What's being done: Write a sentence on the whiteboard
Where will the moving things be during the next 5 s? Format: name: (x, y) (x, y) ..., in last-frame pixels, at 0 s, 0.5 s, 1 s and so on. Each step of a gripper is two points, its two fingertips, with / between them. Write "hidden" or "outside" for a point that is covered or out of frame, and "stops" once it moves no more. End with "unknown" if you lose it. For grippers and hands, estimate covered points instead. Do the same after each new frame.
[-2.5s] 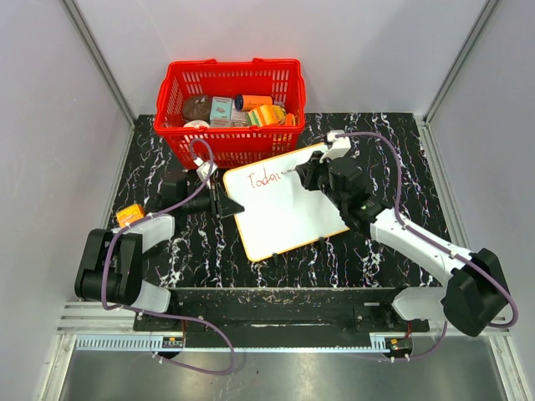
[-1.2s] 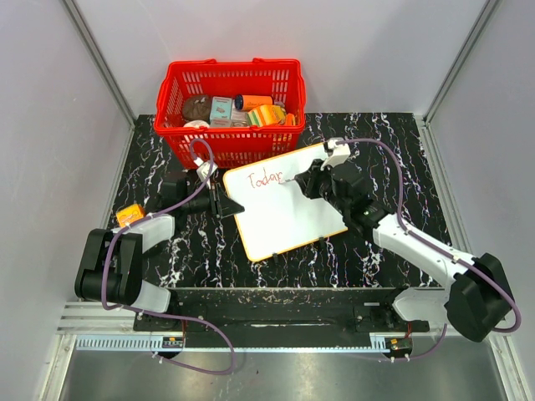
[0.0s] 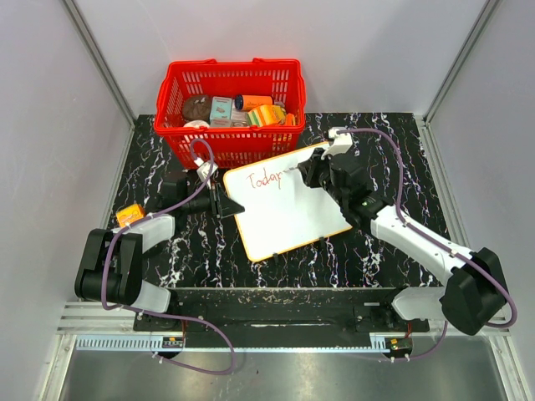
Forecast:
red-ink marker pen: (300, 167) (301, 170) (306, 166) (307, 167) (305, 168) (306, 171) (306, 174) (305, 177) (310, 172) (319, 162) (321, 158)
robot's right gripper: (300, 164)/(304, 164) (301, 167)/(305, 166) (306, 164)/(309, 164) (307, 165)/(311, 165) (305, 166)/(308, 166) (306, 168)/(310, 168) (308, 172)/(312, 172) (304, 175)/(308, 175) (307, 171)/(310, 171) (319, 160)/(323, 160) (321, 155)/(325, 155)

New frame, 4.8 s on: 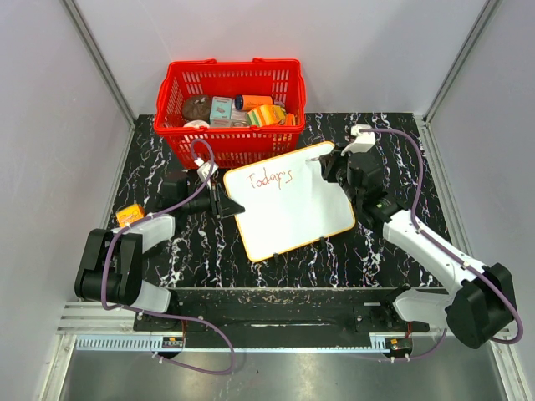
red-ink marker pen: (322, 158) (320, 157) (318, 159) (318, 164) (317, 170) (315, 169) (318, 166) (323, 163) stops
robot's right gripper: (322, 156)/(325, 157) (320, 155)/(324, 156) (317, 156)/(320, 156) (319, 166)/(323, 166) (319, 173)/(322, 173) (315, 165)/(318, 165) (319, 163)/(323, 163) (323, 161)/(327, 161) (324, 161)/(328, 162) (325, 167)/(329, 167) (326, 165)/(330, 166)

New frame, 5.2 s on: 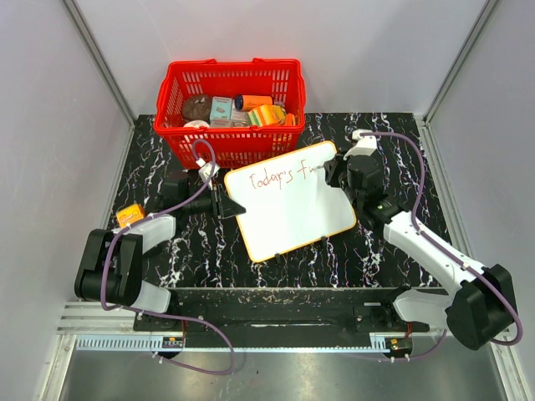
robot's right gripper: (327, 163)/(330, 163) (327, 162)/(330, 162) (327, 163)/(331, 163) (329, 166)/(333, 166) (331, 156)/(335, 156) (330, 154)/(334, 155) (330, 157)/(333, 157) (330, 164)/(334, 165) (332, 166)/(336, 166) (336, 157)/(339, 157) (334, 156)/(337, 156)

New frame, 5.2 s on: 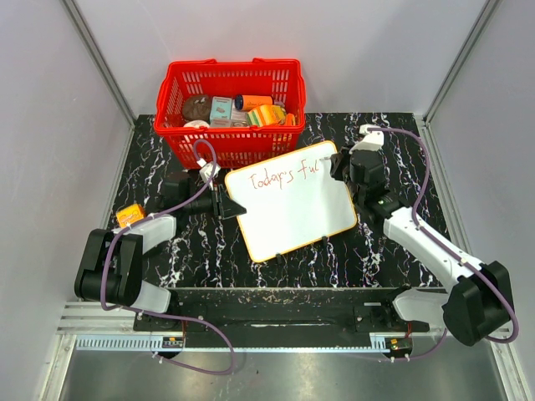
red-ink marker pen: (334, 158) (335, 162) (336, 167) (343, 164) (324, 175) (297, 197) (278, 213) (275, 212) (275, 213) (277, 216) (279, 216)
robot's right gripper: (334, 156)/(337, 156) (335, 162)/(339, 163) (337, 165)/(341, 166) (342, 164)/(346, 164) (332, 167)/(336, 167) (295, 199)/(299, 198) (275, 212)/(279, 211) (275, 209)/(278, 208) (274, 211)/(278, 209) (276, 214)/(279, 212) (279, 213)/(282, 212)

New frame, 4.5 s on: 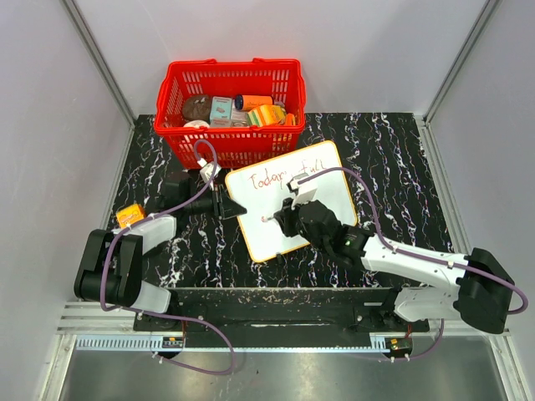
red-ink marker pen: (277, 216) (279, 216) (277, 213) (280, 208) (284, 204) (282, 204) (281, 208) (282, 214) (286, 220) (281, 216) (279, 213)
robot's right gripper: (276, 214)/(279, 212) (279, 213)/(282, 212) (277, 209)/(280, 208) (278, 207)/(282, 206) (284, 202)/(288, 201) (282, 202)/(286, 200) (280, 204)/(284, 203) (282, 212)/(285, 211) (284, 222)/(288, 221) (279, 213)/(282, 211) (278, 210)/(282, 208)

